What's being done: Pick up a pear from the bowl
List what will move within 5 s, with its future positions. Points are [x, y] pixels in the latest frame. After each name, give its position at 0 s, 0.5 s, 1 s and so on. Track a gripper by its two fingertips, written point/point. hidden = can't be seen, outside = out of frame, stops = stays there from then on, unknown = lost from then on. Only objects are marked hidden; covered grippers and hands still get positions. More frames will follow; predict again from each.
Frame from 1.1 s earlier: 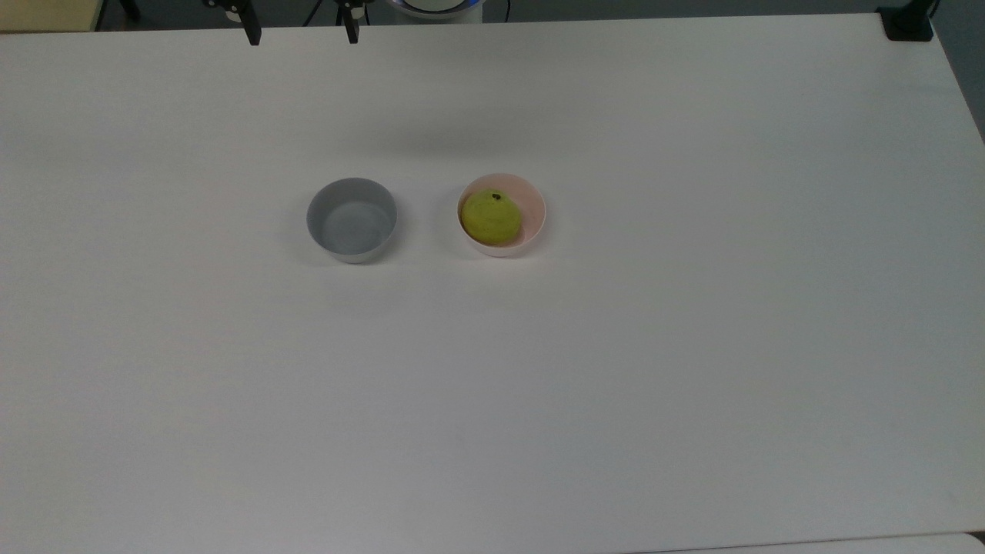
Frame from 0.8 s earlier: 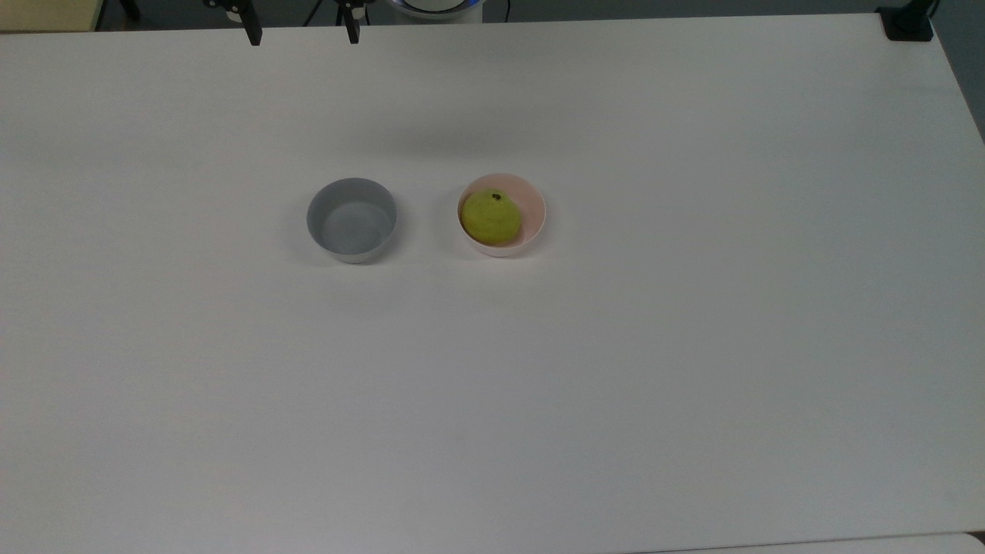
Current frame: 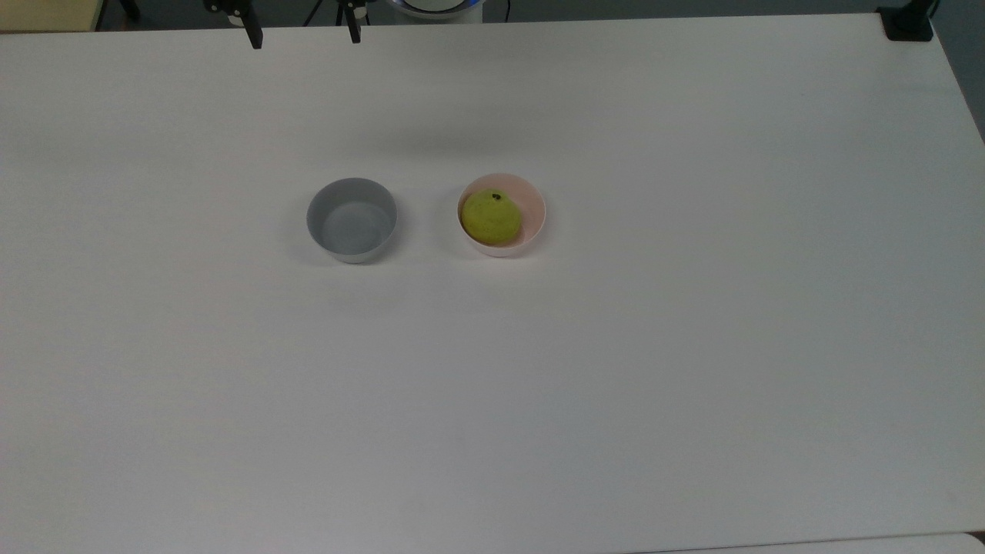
green pear: [492, 217] [492, 217] [492, 217] [492, 217] [492, 217] [493, 217] [498, 217] [488, 195] [449, 131] [407, 76] [333, 47]
black robot gripper: [257, 46]/[357, 42] [326, 70]/[415, 39] [397, 105]/[478, 80] [439, 167]/[514, 147] [459, 205]/[529, 185] [466, 225]/[530, 207] [472, 225]/[525, 210] [461, 204]/[517, 191] [417, 142]/[482, 130] [371, 85]/[443, 77] [292, 57]/[369, 49]

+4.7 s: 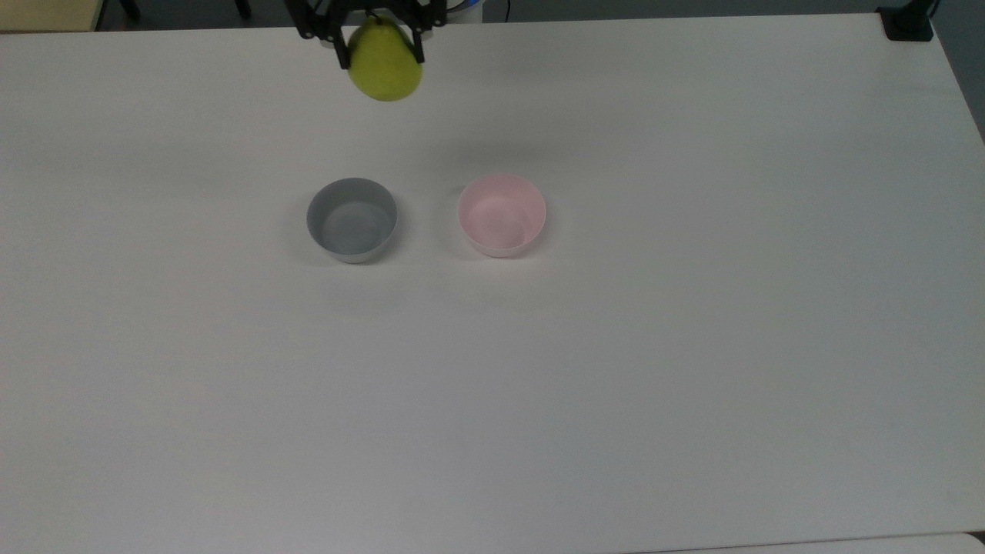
green pear: [385, 59] [305, 41] [243, 53] [233, 112] [231, 155] [223, 176] stops
black robot gripper: [345, 68]/[420, 62] [263, 52]/[341, 42] [205, 65]/[277, 51] [200, 121]/[264, 110] [199, 159]/[257, 155] [190, 175]/[249, 175] [176, 172]/[247, 172] [159, 159]/[232, 161] [138, 108]/[220, 112] [168, 36]/[255, 46] outside

